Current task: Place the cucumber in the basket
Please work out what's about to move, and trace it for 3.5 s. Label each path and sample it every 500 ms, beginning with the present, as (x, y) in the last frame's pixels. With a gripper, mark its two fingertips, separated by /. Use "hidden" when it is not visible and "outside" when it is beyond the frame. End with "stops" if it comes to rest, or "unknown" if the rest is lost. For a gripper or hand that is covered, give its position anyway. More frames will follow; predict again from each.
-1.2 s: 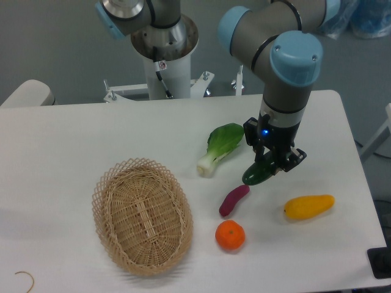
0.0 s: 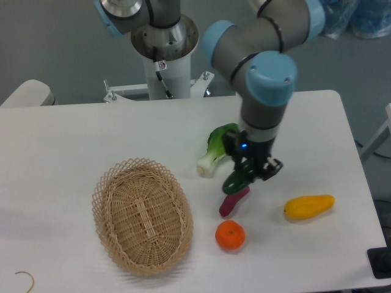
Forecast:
dark green cucumber: (242, 176) (209, 191) (176, 206) (155, 215) (149, 216) (145, 216) stops
robot gripper: (238, 168)/(254, 178) (203, 185)/(220, 191) (168, 201)/(185, 205) (144, 211)/(166, 213) (135, 213)/(164, 215) (143, 208)/(179, 212) (214, 177)/(251, 190) (285, 147)/(323, 168)

